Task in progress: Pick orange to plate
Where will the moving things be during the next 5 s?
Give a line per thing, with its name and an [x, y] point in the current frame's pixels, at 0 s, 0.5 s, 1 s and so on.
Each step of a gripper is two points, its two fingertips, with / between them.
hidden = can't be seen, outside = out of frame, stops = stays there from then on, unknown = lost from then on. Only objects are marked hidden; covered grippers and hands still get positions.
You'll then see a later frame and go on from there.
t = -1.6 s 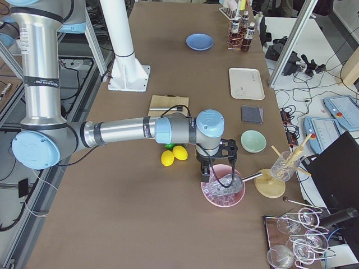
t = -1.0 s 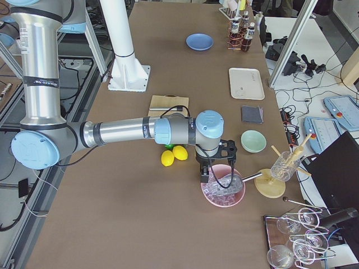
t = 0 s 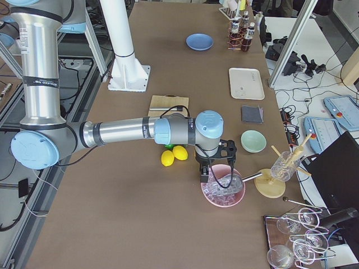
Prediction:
robot's left gripper: outside outside outside outside outside outside outside/[204, 1] [204, 16]/[202, 19] [202, 25]/[200, 27] [201, 30]/[198, 33] [199, 34]/[197, 37]
robot's right gripper: [203, 159]/[203, 179] [203, 159]/[203, 179] [203, 159]/[203, 179] [203, 159]/[203, 178] [204, 158]/[204, 177] [204, 157]/[205, 176] [207, 154]/[207, 173] [210, 143]/[209, 161] [211, 136]/[210, 153] [211, 133]/[209, 149] [210, 133]/[208, 149]

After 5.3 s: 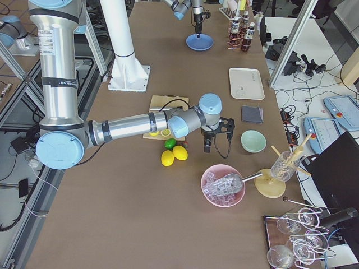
blue plate: [200, 41] [198, 44] [198, 43] [199, 43] [196, 52] [192, 64] [190, 72] [191, 75] [191, 78] stops
orange: hidden hidden hidden hidden [208, 118] [208, 118] [208, 118] [208, 118] [208, 118] [209, 115] [211, 109]
robot's left gripper: [199, 35]/[197, 38] [198, 38]/[198, 39] [199, 39]/[199, 39] [199, 34]/[199, 34] [195, 44]/[195, 44] [189, 57]/[189, 57] [188, 65]/[188, 65] [188, 67]/[188, 68] [186, 66]/[187, 70] [186, 65]/[187, 69] [188, 63]/[188, 68]
robot's right gripper: [209, 134]/[208, 150] [209, 135]/[207, 151] [210, 135]/[208, 151] [212, 130]/[211, 146] [216, 117]/[216, 131] [215, 105]/[215, 118] [211, 103]/[211, 115] [208, 105]/[208, 117] [208, 110]/[207, 121] [208, 112]/[207, 123] [209, 109]/[209, 118]

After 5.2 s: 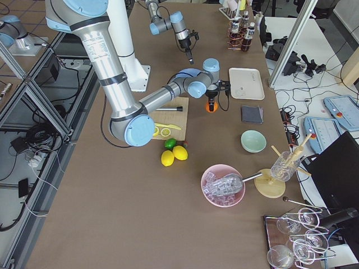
orange: [211, 106] [206, 97] [201, 87] [195, 77] stops
robot's left gripper: [190, 61]/[191, 65] [197, 47]/[197, 53] [201, 33]/[199, 40] [199, 32]/[197, 39] [199, 30]/[198, 36] [199, 30]/[198, 36] [198, 29]/[197, 35] [198, 17]/[195, 23] outside/[199, 4] outside outside
robot's right gripper: [211, 102]/[211, 111] [209, 84]/[209, 93] [200, 71]/[200, 79] [195, 73]/[195, 80] [193, 75]/[193, 83] [193, 71]/[192, 80] [198, 68]/[197, 77] [207, 80]/[207, 90] [216, 107]/[220, 121] [222, 143]/[227, 161] [215, 162]/[217, 183]

